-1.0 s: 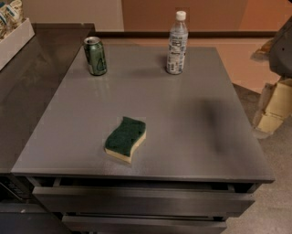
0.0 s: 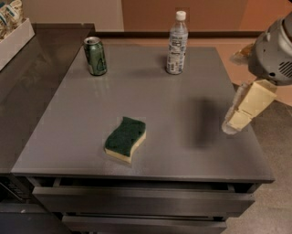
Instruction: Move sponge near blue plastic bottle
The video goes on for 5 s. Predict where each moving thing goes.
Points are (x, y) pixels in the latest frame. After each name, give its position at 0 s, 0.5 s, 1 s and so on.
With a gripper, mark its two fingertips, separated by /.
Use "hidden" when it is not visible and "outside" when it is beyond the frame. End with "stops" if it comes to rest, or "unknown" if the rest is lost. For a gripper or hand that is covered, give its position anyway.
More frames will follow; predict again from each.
green and yellow sponge: (126, 139) (126, 139) (126, 139) (126, 139) (126, 139) (126, 139) (126, 139) (126, 138) (125, 136) (138, 122) (149, 109)
robot gripper with beige fingers: (228, 130)/(231, 59) (193, 131)/(200, 64) (160, 136)/(171, 73) (141, 144)/(149, 81) (131, 152)/(132, 90) (133, 160)/(128, 97) (134, 160)/(127, 106) (133, 156)/(126, 114) (131, 146)/(126, 117) (144, 132)/(143, 107) (153, 118)/(154, 97)

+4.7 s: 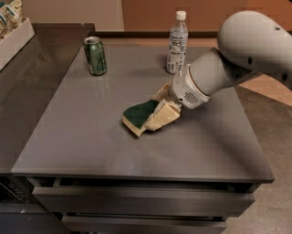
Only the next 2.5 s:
green and yellow sponge: (143, 117) (153, 105) (163, 92) (170, 83) (171, 79) (173, 79)
robot gripper with beige fingers: (148, 127)/(148, 104) (156, 114)/(157, 94) (164, 101)/(166, 85) (170, 91)/(173, 77) (171, 86)/(173, 74) (173, 86)/(175, 74)

